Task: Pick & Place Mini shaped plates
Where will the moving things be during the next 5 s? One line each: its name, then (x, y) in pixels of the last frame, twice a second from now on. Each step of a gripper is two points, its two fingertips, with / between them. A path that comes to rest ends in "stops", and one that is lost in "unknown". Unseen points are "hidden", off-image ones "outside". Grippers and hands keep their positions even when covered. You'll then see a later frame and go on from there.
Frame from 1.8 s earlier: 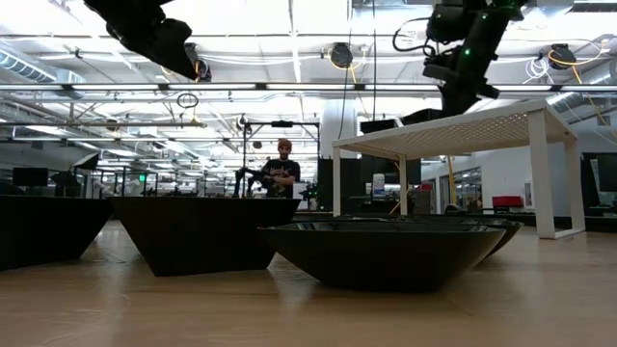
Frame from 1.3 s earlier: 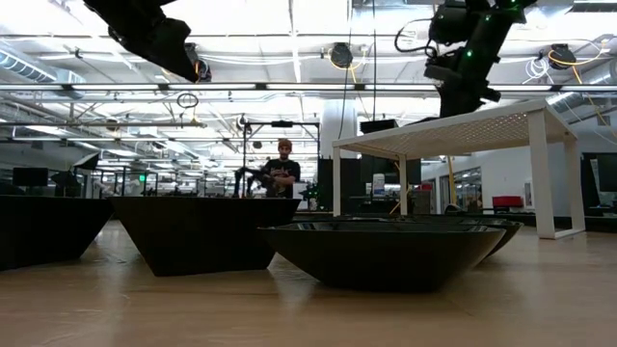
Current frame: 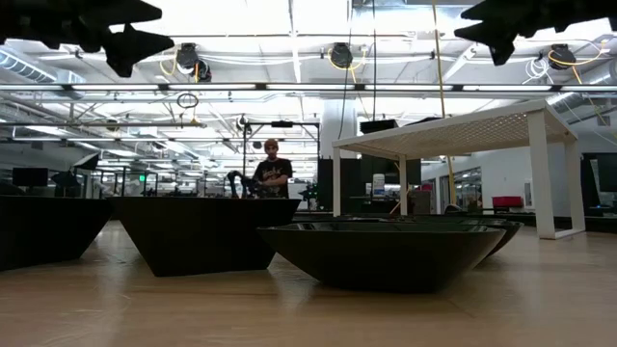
small black square dish: hidden hidden hidden hidden hidden hidden hidden hidden (79, 222) (103, 200) (142, 164)
robot's left gripper: (176, 41)/(162, 14) (176, 45)/(165, 20) (174, 40)/(158, 11) (181, 52)/(167, 26) (183, 41)/(169, 14) (183, 41)/(169, 12) (145, 144)/(130, 117) (77, 214)/(59, 205) (78, 224)/(69, 222) (86, 216)/(83, 214) (159, 152)/(159, 152)
robot's right gripper: (462, 15)/(456, 29) outside outside outside outside outside outside outside stops

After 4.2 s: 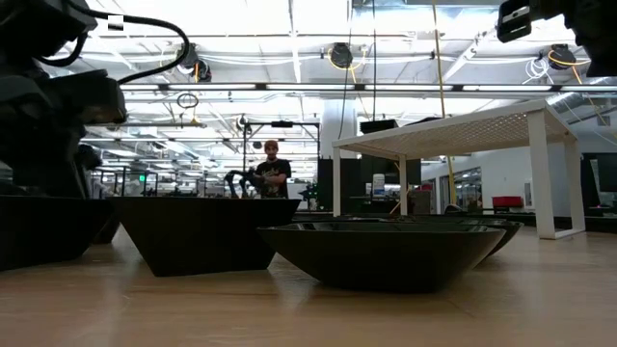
small black square dish: (79, 222) (118, 186) (177, 130) (264, 57) (285, 67) (288, 68) (294, 65) (343, 73) (404, 83) (419, 96) (426, 104)
robot's left gripper: (89, 214)/(84, 212) (90, 214)/(88, 214) (203, 94)/(203, 93) (262, 36)/(263, 37) (285, 46)/(285, 47) (285, 46)/(285, 47) (292, 24)/(294, 27) outside (184, 72)/(194, 69) (178, 85)/(189, 82) (178, 86)/(189, 82)
robot's right gripper: outside outside outside (420, 9)/(414, 25) (317, 53)/(326, 62) (305, 56)/(313, 60) (310, 53)/(310, 53) (336, 38)/(336, 38) (407, 74)/(407, 74) (422, 88)/(422, 88) (427, 96)/(427, 96)

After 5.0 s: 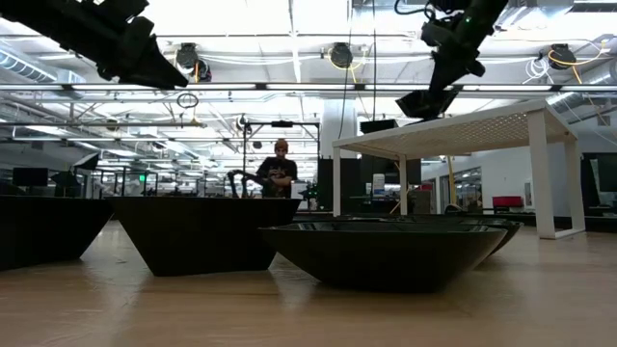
small black square dish: (426, 104) (428, 108) (429, 119) (430, 126) stops
robot's left gripper: (178, 86)/(189, 82) (178, 86)/(189, 82) (180, 87)/(190, 82) (181, 86)/(190, 82) (186, 76)/(195, 68) (186, 77)/(196, 67) (186, 77)/(196, 67) (186, 77)/(196, 67) (185, 77)/(196, 67) (198, 87)/(198, 64) (216, 174)/(202, 171)
robot's right gripper: (427, 96)/(427, 96) (429, 99)/(429, 99) (428, 96)/(432, 98) (433, 34)/(436, 39) (446, 10)/(445, 16) (454, 5)/(450, 10) outside outside outside stops

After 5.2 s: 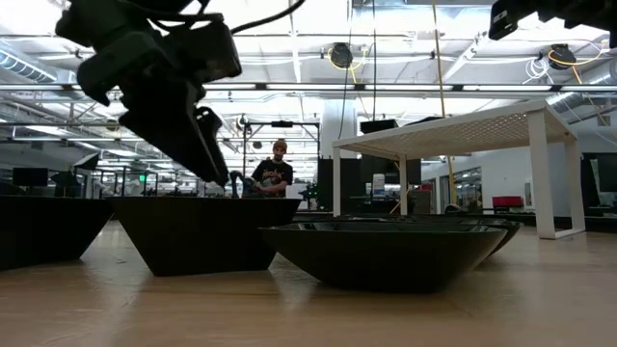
robot's left gripper: (229, 184)/(214, 178) (233, 189)/(223, 182) (234, 190)/(225, 184) (235, 191)/(227, 185) (237, 191)/(229, 186) (236, 191)/(228, 185) (235, 191)/(227, 185) (236, 190)/(226, 185) (236, 192)/(227, 187) (236, 197)/(226, 191) (234, 197)/(225, 192)

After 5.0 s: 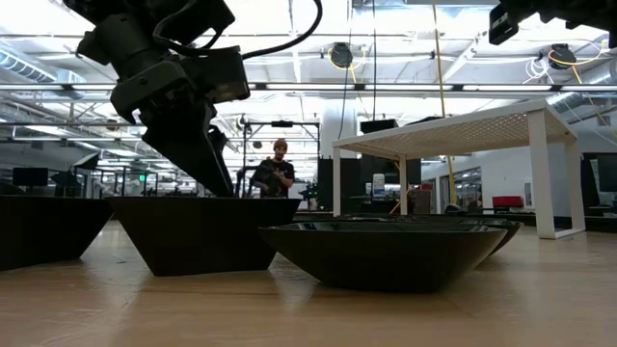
robot's left gripper: (234, 197)/(225, 192) (231, 206)/(224, 200) (229, 208)/(220, 204) (230, 207)/(221, 205) (229, 208)/(220, 206) (224, 210)/(218, 209) (218, 213)/(216, 212) (215, 216)/(213, 215) (224, 198)/(224, 198) (248, 76)/(248, 77) (251, 56)/(252, 56)

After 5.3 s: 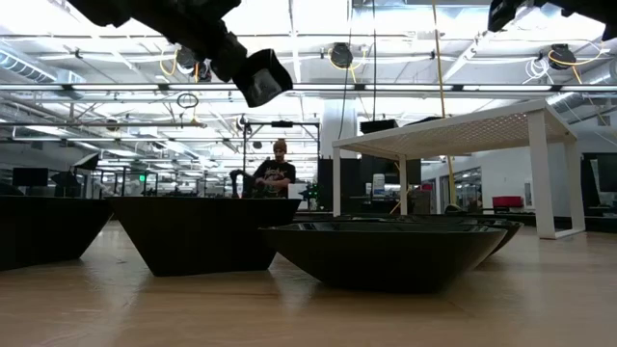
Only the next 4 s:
small black square dish: (261, 78) (266, 81) (265, 82) (270, 81) (274, 80) (281, 74) (371, 83) (416, 94) (424, 102)
robot's left gripper: (252, 62)/(252, 62) (259, 64)/(259, 64) (259, 65)/(259, 66) (261, 64)/(261, 65) (262, 65)/(263, 66) (255, 28)/(268, 30) (210, 82)/(224, 88) (209, 104)/(223, 107) (213, 104)/(225, 107)
robot's right gripper: outside outside (295, 60)/(307, 68) (282, 72)/(290, 75) (291, 78)/(292, 78) (299, 76)/(299, 76) (386, 76)/(386, 76) (436, 90)/(436, 90) (438, 100)/(438, 100)

